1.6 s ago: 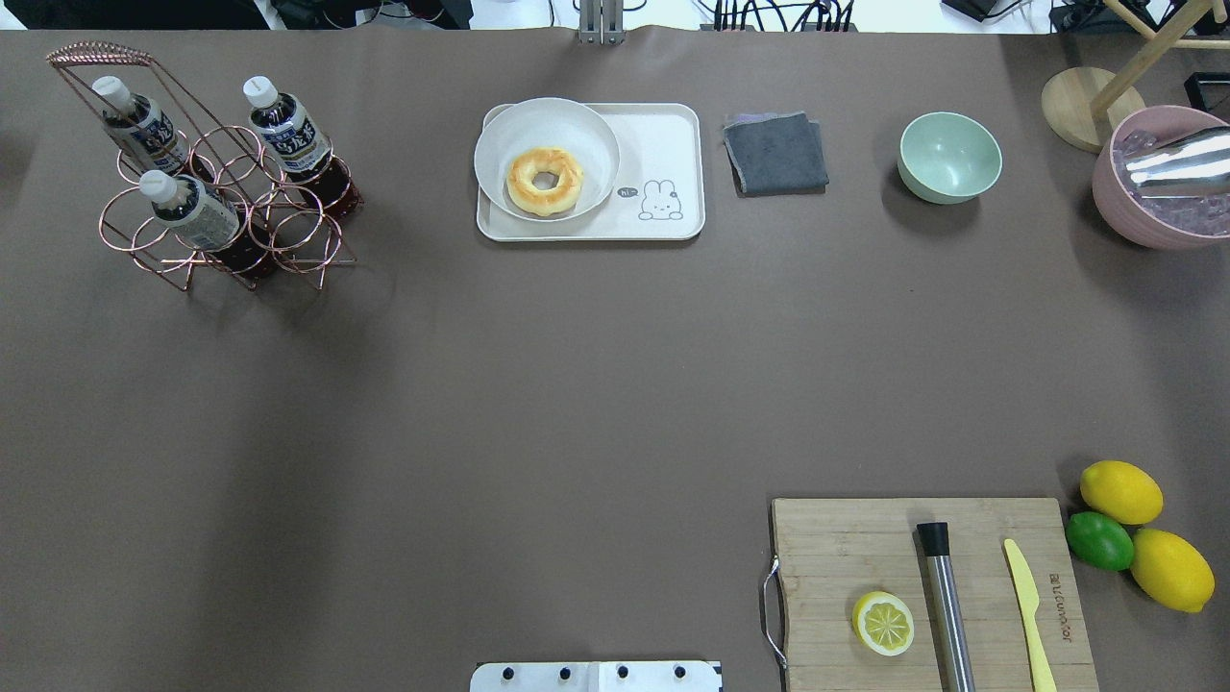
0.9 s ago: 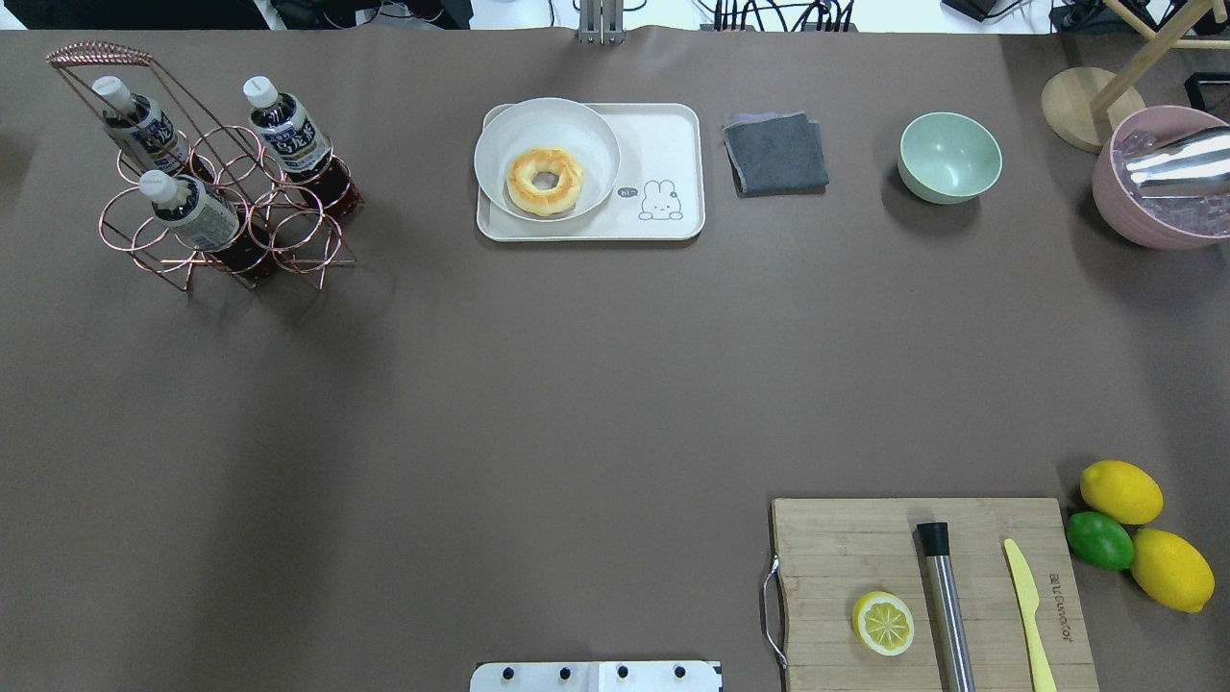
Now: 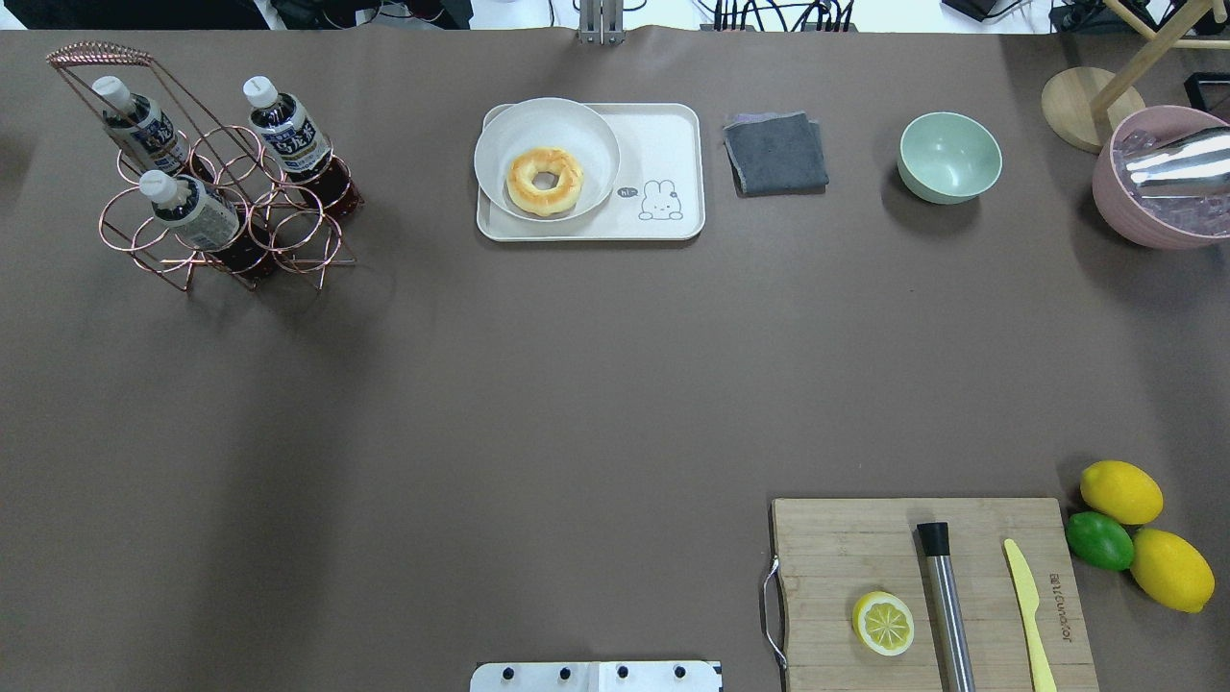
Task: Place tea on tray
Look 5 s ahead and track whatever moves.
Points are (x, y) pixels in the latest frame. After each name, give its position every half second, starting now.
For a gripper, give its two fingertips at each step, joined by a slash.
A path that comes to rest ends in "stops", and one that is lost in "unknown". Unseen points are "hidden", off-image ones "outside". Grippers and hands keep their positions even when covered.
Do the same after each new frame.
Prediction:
dark tea bottle with white cap: (213, 229) (213, 229) (213, 229) (213, 229) (213, 229) (213, 229) (213, 229) (213, 229) (212, 226) (204, 212) (184, 192)
robot's left gripper: outside outside outside outside outside (75, 196)/(153, 197) (135, 200)/(203, 207) (135, 196)/(197, 206) (145, 191)/(182, 197) (139, 174)/(167, 177) (56, 109)/(89, 111)

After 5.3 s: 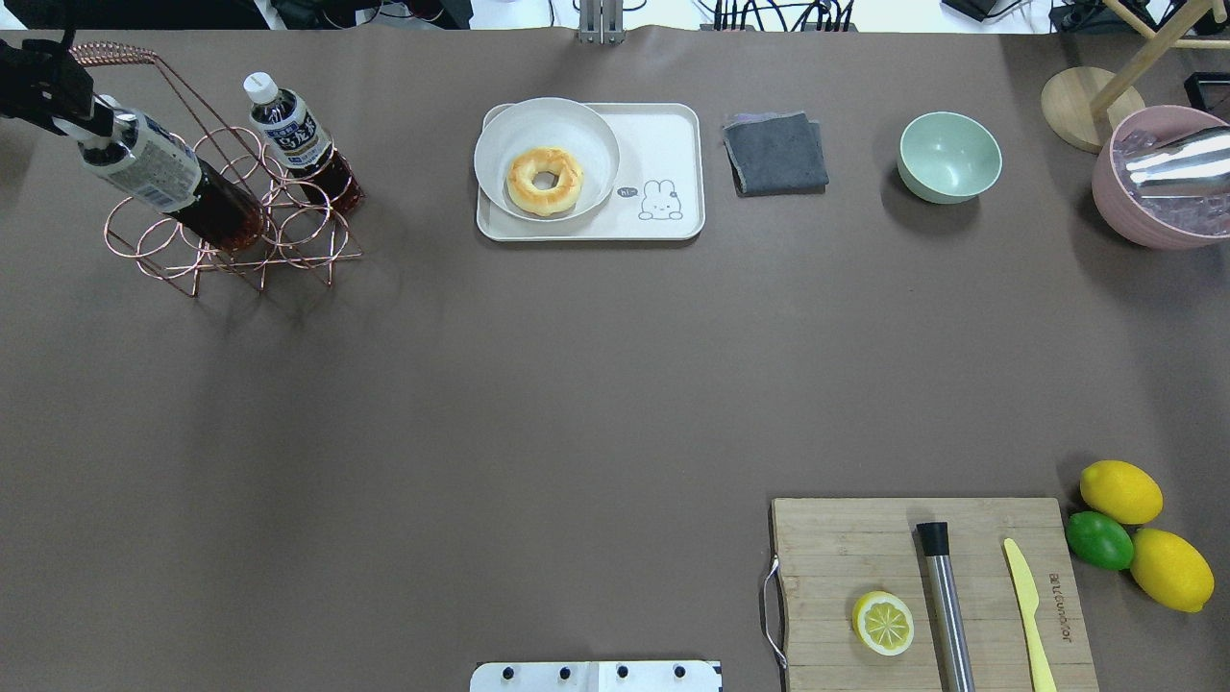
dark tea bottle with white cap: (169, 179) (386, 276) (496, 328) (573, 385) (580, 393) (588, 401) stops
robot's left gripper: (84, 131)/(119, 132) (353, 241)/(389, 240) (515, 344)/(550, 345) (561, 380)/(593, 381) (562, 384)/(594, 386) (564, 392)/(596, 394) (560, 394)/(597, 396) (540, 390)/(618, 395) (491, 364)/(579, 366) (360, 292)/(445, 292) (166, 243)/(262, 246)
robot's right gripper: outside outside outside outside outside outside outside outside outside outside (1199, 195)/outside

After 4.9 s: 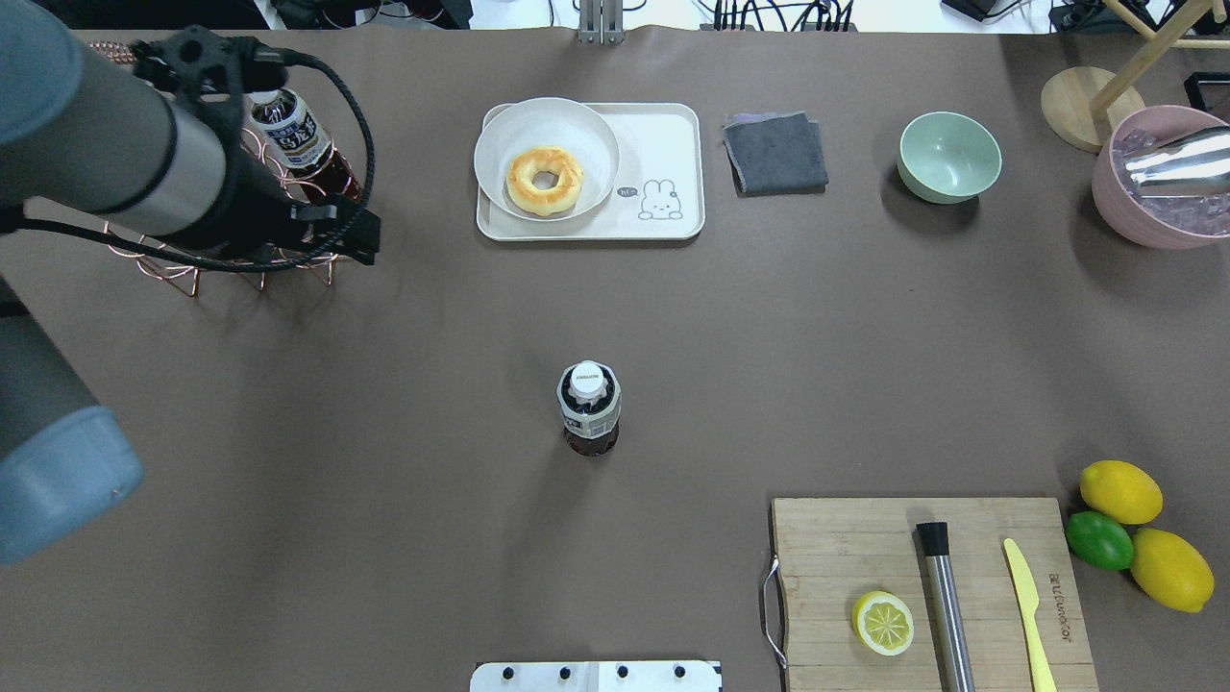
dark tea bottle with white cap: (590, 408) (590, 408) (590, 408) (590, 408) (590, 408) (589, 407) (586, 405) (585, 362) (593, 235) (634, 147) (656, 119)
robot's left gripper: (185, 244)/(281, 246) outside/(99, 240) outside/(22, 247) outside outside outside outside outside outside outside outside
robot's right gripper: (1215, 195)/outside (1002, 199)/(1081, 211) (725, 257)/(813, 265) (569, 338)/(664, 345) (545, 376)/(632, 381) (542, 387)/(616, 390) (560, 392)/(594, 393) (560, 340)/(594, 341) (570, 178)/(603, 179) (624, 81)/(653, 80) (643, 78)/(670, 77)

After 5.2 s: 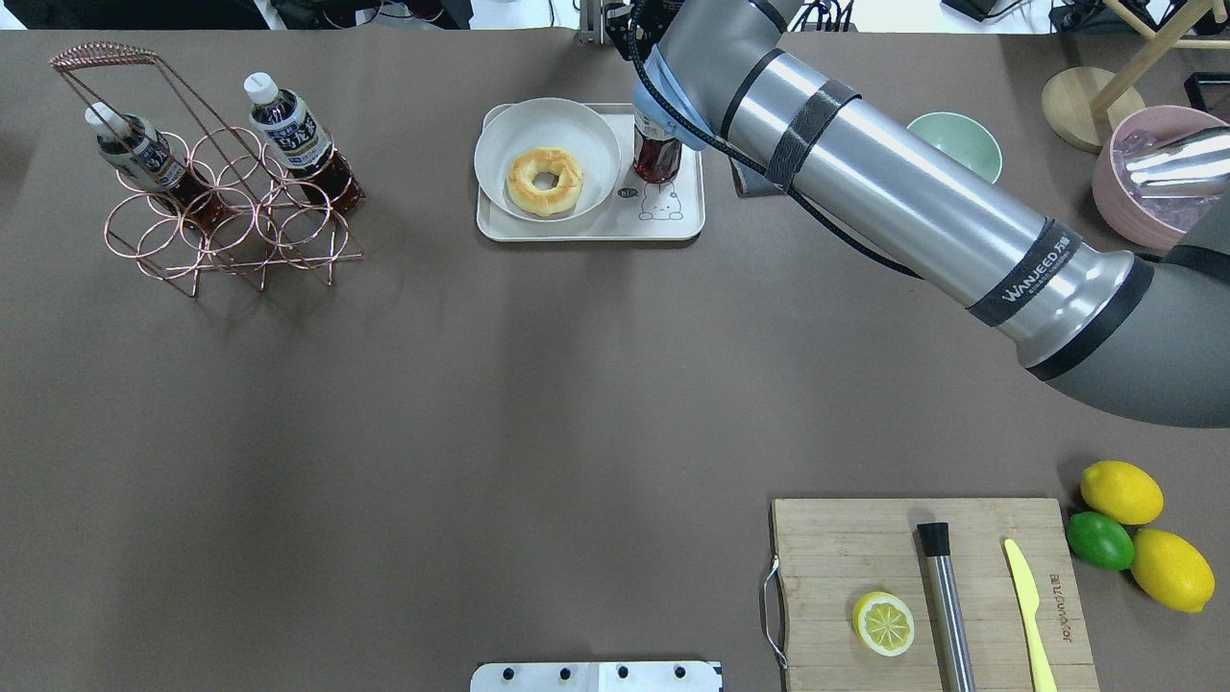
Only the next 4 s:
robot's right gripper: (644, 81)/(671, 81) (631, 77)/(684, 76) (658, 68)/(735, 70) (855, 106)/(935, 96) (1145, 162)/(1220, 139) outside outside outside outside

